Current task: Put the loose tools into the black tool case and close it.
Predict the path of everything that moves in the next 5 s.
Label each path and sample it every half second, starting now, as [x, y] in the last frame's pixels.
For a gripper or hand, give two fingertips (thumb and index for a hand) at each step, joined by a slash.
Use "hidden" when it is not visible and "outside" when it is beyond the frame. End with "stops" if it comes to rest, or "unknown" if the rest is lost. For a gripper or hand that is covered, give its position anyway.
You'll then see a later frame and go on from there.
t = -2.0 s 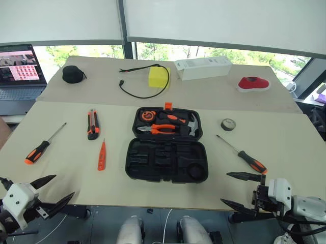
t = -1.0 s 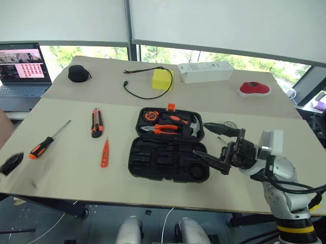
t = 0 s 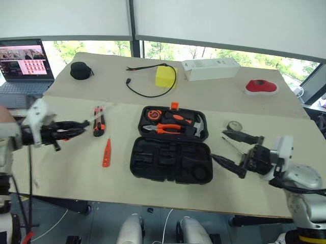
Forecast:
black and orange screwdriver: [76, 127] [111, 134] [145, 141] [159, 144] [161, 143] [161, 143] [161, 144] [160, 144] [158, 144] stops
black and orange screwdriver: [251, 159] [250, 158] [249, 157] [249, 157] [250, 157] [250, 157] [249, 158] [247, 157] [245, 155] [243, 148] [225, 139]
orange and black utility knife: [99, 121] [98, 122] [97, 122] [98, 122] [99, 122] [99, 122] [99, 123] [97, 125] [95, 126] stops
roll of black tape: [234, 127] [233, 126] [233, 125] [233, 125] [234, 125] [234, 125] [233, 126] [230, 125] [228, 124] stops
left gripper: [89, 123]/[85, 131] [119, 131]/[116, 137] [149, 139]/[147, 144] [162, 142]/[160, 146] [164, 141]/[162, 144] [163, 141]/[162, 145] [147, 143]/[148, 154] [124, 145]/[128, 170] [135, 151]/[136, 180] [144, 157]/[142, 188] [134, 155]/[136, 183]
right gripper: [222, 132]/[210, 155] [229, 136]/[216, 157] [236, 140]/[223, 160] [238, 142]/[224, 162] [237, 142]/[222, 163] [237, 143]/[222, 162] [261, 162]/[243, 177] [294, 177]/[272, 189] [278, 160]/[264, 171] [257, 153]/[251, 160] [236, 142]/[232, 149]

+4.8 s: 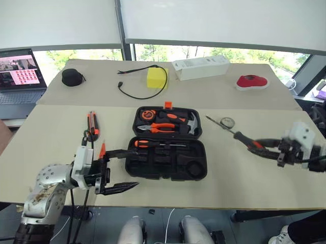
black and orange screwdriver: [239, 136] [203, 144] [181, 148] [181, 149] [179, 151] stops
left gripper: [138, 154]/[139, 183] [127, 156]/[132, 183] [121, 157]/[128, 183] [120, 157]/[128, 182] [121, 154]/[128, 179] [121, 154]/[129, 178] [101, 154]/[113, 174] [48, 174]/[69, 182] [62, 166]/[75, 167] [93, 157]/[105, 155] [100, 157]/[110, 157]
right gripper: [253, 141]/[248, 148] [211, 143]/[208, 150] [186, 145]/[184, 151] [185, 145]/[182, 152] [179, 148]/[178, 152] [175, 149]/[175, 153] [186, 141]/[185, 148] [212, 139]/[207, 156] [213, 134]/[208, 160] [204, 129]/[201, 158] [206, 133]/[202, 161]

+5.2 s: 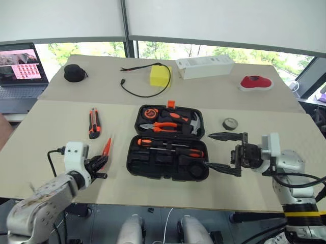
orange voltage tester pen: [105, 152] [141, 144] [151, 154] [152, 154] stops
left gripper: [103, 156]/[108, 157] [133, 141]/[132, 149] [144, 149]/[141, 157] [146, 150]/[144, 158] [152, 145]/[151, 151] [158, 141]/[157, 144] [157, 148]/[156, 151] [157, 151]/[156, 154] [156, 146]/[154, 149] [157, 147]/[156, 150] [158, 149]/[157, 152]
right gripper: [208, 136]/[203, 163] [223, 137]/[217, 163] [227, 146]/[221, 173] [228, 144]/[220, 171] [224, 143]/[217, 170] [221, 142]/[214, 168] [221, 141]/[213, 167] stops

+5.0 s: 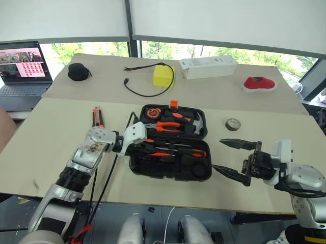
orange and black utility knife: [98, 121] [99, 122] [99, 122] [99, 122] [96, 123] [95, 122] [106, 128] [131, 145] [156, 162] [161, 166] [163, 168]
left gripper: [158, 149]/[157, 152] [160, 150]/[158, 154] [116, 152]/[123, 152] [61, 154]/[80, 152] [69, 123]/[90, 121] [91, 117]/[104, 118] [104, 126]/[111, 129] [129, 142]/[132, 149] [153, 159]/[153, 169] [162, 155]/[161, 167] [168, 142]/[166, 158]
right gripper: [219, 141]/[211, 165] [216, 141]/[209, 165] [222, 140]/[213, 163] [228, 138]/[218, 161] [218, 124]/[208, 149] [214, 123]/[205, 146] [218, 129]/[209, 153] [227, 141]/[218, 166] [236, 154]/[226, 179] [237, 151]/[226, 176] [234, 144]/[224, 168]

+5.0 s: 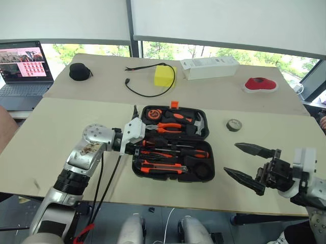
roll of black tape: [234, 125] [234, 126] [232, 126] [230, 125] [229, 124] [232, 124] [228, 123] [214, 128] [201, 163] [202, 168] [201, 169]
left gripper: [168, 142]/[166, 158] [167, 156]/[165, 164] [165, 162]/[163, 166] [145, 148]/[146, 157] [113, 132]/[122, 151] [127, 134]/[134, 155] [131, 143]/[139, 166] [131, 153]/[135, 180] [134, 167]/[133, 197] [137, 163]/[136, 189] [135, 151]/[134, 167]
right gripper: [234, 144]/[224, 168] [233, 145]/[222, 167] [234, 145]/[222, 166] [248, 146]/[234, 164] [271, 146]/[253, 159] [239, 118]/[229, 132] [228, 123]/[222, 131] [214, 130]/[209, 136] [202, 166]/[198, 174] [202, 167]/[200, 173] [202, 155]/[200, 160]
hand on the right: [323, 118]/[320, 123] [324, 119]/[321, 123] [323, 119]/[320, 123] [321, 115]/[317, 119] [319, 113]/[315, 117] outside [323, 113]/[320, 116] outside [323, 113]/[320, 117] stops

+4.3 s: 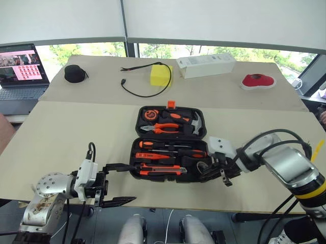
black and orange screwdriver: [161, 145] [161, 145] [161, 145] [159, 145] [158, 155] [159, 155] [159, 154] [157, 152] [154, 149] hidden hidden
black and orange screwdriver: [181, 152] [181, 152] [181, 152] [180, 153] [180, 163] [180, 163] [180, 162] [179, 159] [175, 155] hidden hidden
orange voltage tester pen: [153, 156] [153, 156] [153, 156] [152, 156] [151, 167] [151, 167] [151, 166] [150, 163] [146, 159] hidden hidden
orange and black utility knife: [162, 170] [162, 170] [162, 170] [160, 170] [160, 182] [160, 182] [160, 181] [160, 176] [156, 172] hidden hidden
roll of black tape: [202, 168] [201, 169] [200, 170] [199, 171] [200, 182] [201, 182] [201, 182] [200, 175] [195, 171] hidden hidden
black tool case: [171, 145] [170, 145] [170, 145] [169, 145] [169, 155] [169, 155] [170, 154] [168, 149] [164, 142] [161, 160] [160, 170]
left gripper: [138, 168]/[137, 198] [136, 156]/[135, 176] [134, 144]/[133, 154] [137, 138]/[135, 141] [133, 148]/[132, 151] [137, 133]/[136, 136] [140, 130]/[139, 133] [138, 130]/[137, 133] [127, 127]/[127, 131] [110, 145]/[114, 152] [113, 146]/[115, 151]
right gripper: [203, 172]/[200, 178] [202, 160]/[200, 165] [201, 148]/[201, 152] [200, 139]/[200, 142] [201, 148]/[202, 151] [203, 137]/[204, 140] [201, 135]/[201, 138] [198, 132]/[198, 135] [201, 128]/[201, 132] [215, 141]/[211, 153] [210, 174]/[208, 182]

